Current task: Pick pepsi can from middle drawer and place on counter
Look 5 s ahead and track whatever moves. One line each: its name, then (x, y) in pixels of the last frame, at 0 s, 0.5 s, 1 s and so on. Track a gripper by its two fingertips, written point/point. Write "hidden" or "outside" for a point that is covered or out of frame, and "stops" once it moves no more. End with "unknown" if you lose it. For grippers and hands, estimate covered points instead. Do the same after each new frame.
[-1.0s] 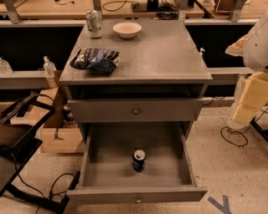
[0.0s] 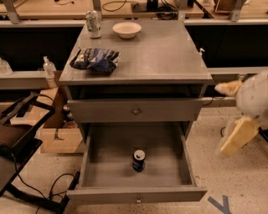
robot gripper: (216, 88)/(221, 154) (207, 95)/(207, 155) (199, 103)/(193, 157) (187, 110)/(179, 160) (169, 119)/(163, 166) (157, 126)/(153, 171) (155, 131)/(152, 172) (153, 136)/(148, 173) (148, 139)/(141, 174) (138, 147)/(133, 169) (132, 151)/(129, 165)

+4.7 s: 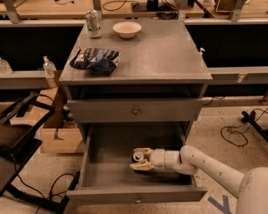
blue pepsi can: (138, 162) (136, 162) (142, 155) (157, 131) (171, 106) (182, 83) (184, 68) (183, 58) (180, 50) (176, 42) (171, 39)
robot gripper: (134, 150)/(130, 166) (131, 151)/(128, 164) (136, 143)/(134, 155) (150, 119)/(148, 129) (164, 93)/(162, 102) (177, 68)/(174, 76) (178, 53)/(175, 61) (177, 44)/(174, 52) (175, 36)/(171, 42) (171, 28)/(167, 33) (166, 26)/(162, 31)

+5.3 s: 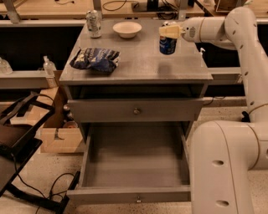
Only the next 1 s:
blue pepsi can: (168, 38) (167, 41) (166, 43)
robot gripper: (163, 26)/(160, 31) (161, 29)/(158, 33) (160, 32)/(157, 36)

